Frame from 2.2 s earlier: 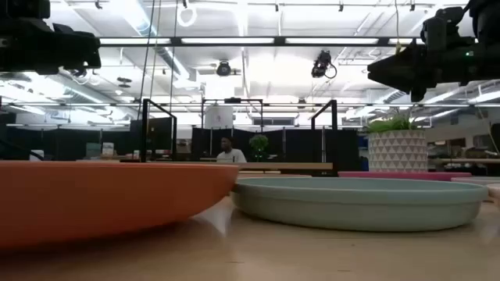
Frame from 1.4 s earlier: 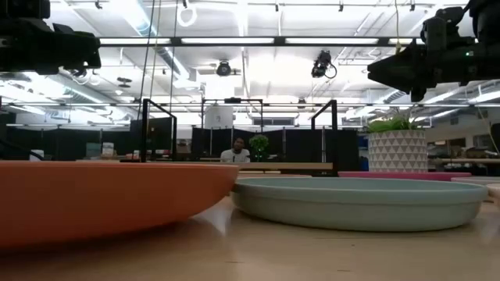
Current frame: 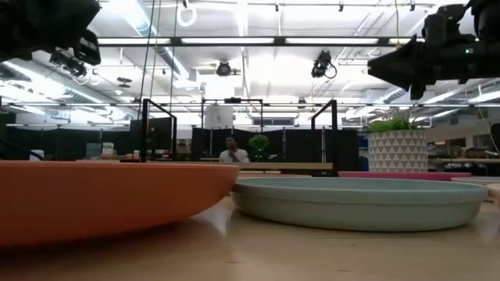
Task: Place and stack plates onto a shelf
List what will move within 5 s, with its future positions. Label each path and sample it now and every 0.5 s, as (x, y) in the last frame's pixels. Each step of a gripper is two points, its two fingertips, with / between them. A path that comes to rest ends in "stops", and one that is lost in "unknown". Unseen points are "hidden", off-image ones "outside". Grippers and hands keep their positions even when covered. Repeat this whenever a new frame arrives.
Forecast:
pink plate: (405, 178) (405, 178) (405, 178) (405, 178) (405, 178) (405, 178) (404, 178) (402, 177) (354, 142) (306, 118) (274, 133)
robot's left gripper: (97, 6)/(96, 5) (97, 6)/(96, 4) (119, 16)/(118, 14) (131, 42)/(123, 32) (142, 53)/(135, 44) (151, 62)/(144, 56) stops
robot's right gripper: (367, 62)/(367, 69) (367, 49)/(365, 56) (360, 81)/(356, 85) (341, 118)/(339, 119) (353, 146)/(352, 145) (386, 179)/(384, 175) (399, 189)/(398, 186) (403, 185)/(402, 184) (376, 135)/(376, 135) (322, 101)/(321, 101) (293, 134)/(292, 134)

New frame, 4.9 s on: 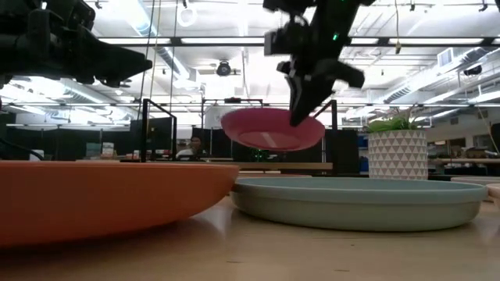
pink plate: (273, 130) (279, 145) (280, 149) (281, 154) stops
robot's left gripper: (152, 65)/(145, 60) (152, 65)/(145, 60) (152, 65)/(145, 60) (152, 66)/(145, 60) (152, 65)/(145, 60) (152, 65)/(145, 59) (152, 64)/(145, 58) (152, 48)/(146, 44) (152, 55)/(147, 51) (164, 82)/(159, 77) (164, 126)/(166, 122)
robot's right gripper: (293, 127)/(292, 127) (293, 145)/(293, 145) (293, 149)/(292, 148) (294, 137)/(293, 134) (305, 140)/(302, 138) (322, 133)/(318, 130) (369, 129)/(366, 129) (401, 140)/(396, 139) (343, 135)/(336, 132) (330, 155)/(325, 150) (326, 142)/(323, 135)

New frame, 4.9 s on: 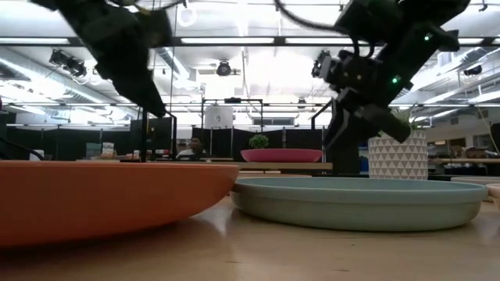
dark green plate: hidden hidden hidden hidden (148, 140) (186, 120) (241, 108) (277, 116) (281, 145) (280, 147) (282, 150)
robot's left gripper: (165, 118)/(165, 114) (161, 145)/(168, 145) (149, 166)/(156, 170) (136, 187)/(139, 192) (141, 162)/(141, 162) (180, 94)/(180, 94) (227, 98)/(226, 98) (262, 115)/(261, 115) (262, 148)/(261, 148) (264, 140)/(259, 144) (249, 115)/(244, 117)
robot's right gripper: (328, 149)/(324, 143) (323, 129)/(322, 123) (324, 140)/(323, 134) (323, 150)/(320, 143) (324, 149)/(321, 142) (334, 145)/(332, 138) (349, 144)/(346, 137) (358, 145)/(355, 138) (360, 147)/(357, 140) (360, 148)/(357, 141) (349, 142)/(347, 134)

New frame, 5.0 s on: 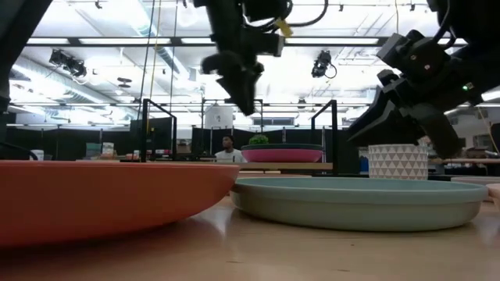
small peach plate: (254, 183) (254, 183) (254, 183) (254, 183) (242, 182) (224, 165) (206, 145) (199, 142) (199, 151) (199, 157) (199, 157)
robot's left gripper: (249, 115)/(244, 117) (208, 148)/(198, 149) (204, 173)/(191, 178) (206, 183)/(193, 187) (199, 191)/(195, 192) (193, 123)/(193, 123) (190, 124)/(190, 124) (194, 149)/(194, 149) (201, 149)/(200, 150) (193, 145)/(191, 143) (168, 146)/(163, 141)
robot's right gripper: (349, 142)/(347, 134) (339, 147)/(337, 139) (336, 147)/(333, 141) (336, 148)/(333, 141) (336, 147)/(333, 141) (336, 147)/(333, 141) (339, 151)/(335, 144) (339, 150)/(335, 143) (339, 150)/(335, 144) (336, 151)/(333, 144) (331, 148)/(327, 142)

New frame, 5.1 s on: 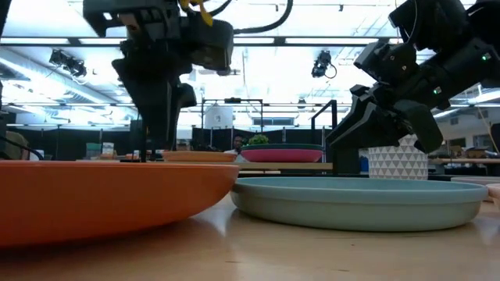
large orange plate: (94, 201) (95, 200) (115, 187) (184, 138) (257, 114) (267, 113) (274, 129) (273, 139) (274, 143) (276, 144) (279, 145)
robot's left gripper: (169, 149)/(163, 144) (161, 188)/(152, 187) (171, 164)/(171, 164) (203, 135)/(203, 135) (237, 103)/(237, 103) (240, 110)/(240, 110) (248, 127)/(248, 127) (251, 131)/(252, 130) (253, 119)/(257, 117) (251, 114)/(250, 110) (255, 106)/(247, 102)
robot's right gripper: (331, 147)/(327, 142) (331, 148)/(327, 142) (331, 147)/(327, 142) (334, 151)/(330, 145) (346, 159)/(341, 154) (347, 155)/(343, 150) (349, 157)/(344, 152) (352, 160)/(347, 155) (350, 158)/(346, 153) (342, 147)/(338, 141) (337, 146)/(334, 139)

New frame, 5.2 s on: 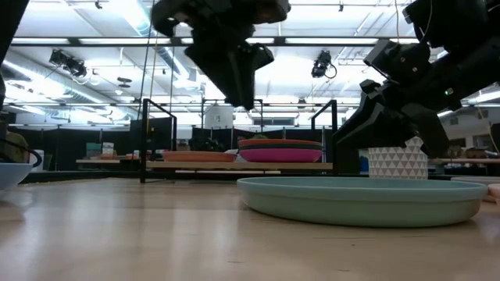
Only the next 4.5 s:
pale green plate: (362, 201) (361, 201) (360, 201) (359, 201) (358, 201) (344, 198) (272, 169) (244, 157) (215, 145) (198, 137)
robot's left gripper: (249, 109)/(238, 106) (250, 136)/(232, 138) (262, 176)/(240, 183) (254, 197)/(231, 204) (254, 200)/(231, 208) (247, 203)/(239, 205) (221, 163)/(221, 163) (232, 79)/(231, 79) (215, 117)/(215, 117) (202, 139)/(202, 139)
robot's right gripper: (337, 146)/(334, 139) (337, 145)/(333, 138) (335, 143)/(332, 137) (336, 132)/(336, 124) (344, 122)/(347, 114) stops

